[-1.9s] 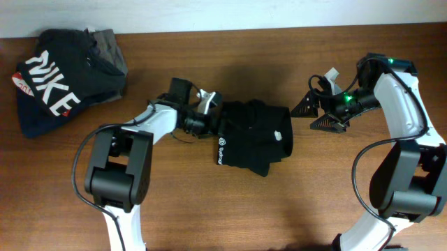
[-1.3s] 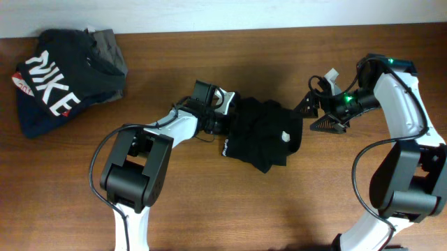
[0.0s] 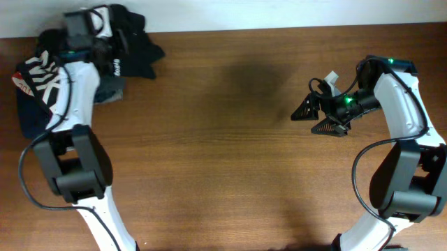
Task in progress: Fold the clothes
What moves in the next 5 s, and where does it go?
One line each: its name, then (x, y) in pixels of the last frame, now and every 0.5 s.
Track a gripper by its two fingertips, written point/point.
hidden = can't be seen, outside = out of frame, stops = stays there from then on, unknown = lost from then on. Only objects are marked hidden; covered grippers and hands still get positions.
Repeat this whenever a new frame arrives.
folded black shirt: (129, 43) (97, 47) (85, 53) (73, 59) (69, 60) (66, 61) stops
robot's left gripper: (122, 40)/(125, 40) (81, 43)/(84, 42) (54, 57)/(57, 56) (44, 64)/(47, 62) (23, 93)/(52, 74) outside/(2, 26) (42, 51)/(42, 51) (40, 4)/(40, 4) (80, 49)/(80, 49) (56, 19)/(62, 18) (51, 35)/(96, 34)
robot's right gripper: (293, 119)/(312, 131) (293, 119)/(312, 131) (293, 119)/(312, 132) (293, 121)/(312, 134) (293, 121)/(312, 134) (293, 121)/(312, 134) (293, 122)/(312, 135) (293, 122)/(312, 135) (293, 122)/(312, 135) (293, 124)/(312, 138) (290, 148)/(314, 148)

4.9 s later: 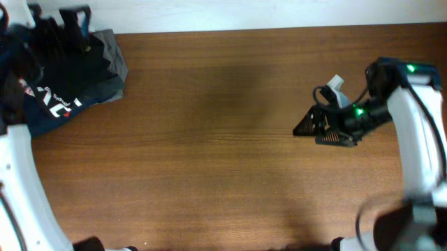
robot's left gripper: (39, 11)/(86, 12) (115, 83)/(151, 97) (111, 158)/(157, 174) (117, 161)/(159, 173) (118, 162)/(159, 173) (118, 162)/(159, 173) (118, 163)/(159, 174) (118, 163)/(159, 174) (118, 163)/(159, 174) (118, 163)/(159, 174) (112, 156)/(153, 162)
robot's right gripper: (295, 135)/(316, 142) (319, 191)/(360, 185) (343, 180)/(389, 183) (348, 178)/(395, 182) (348, 178)/(395, 182) (345, 160)/(391, 164) (316, 151)/(354, 147) (315, 149)/(352, 146) (316, 152)/(352, 150) stops

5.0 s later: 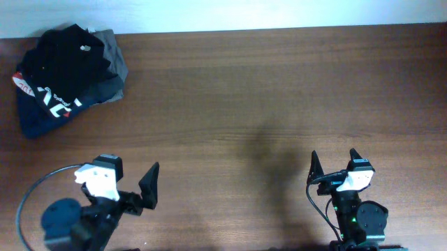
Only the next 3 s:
robot's left gripper: (112, 156)/(153, 162) (119, 161)/(154, 161) (113, 163)/(146, 156) (115, 161)/(152, 159) stops

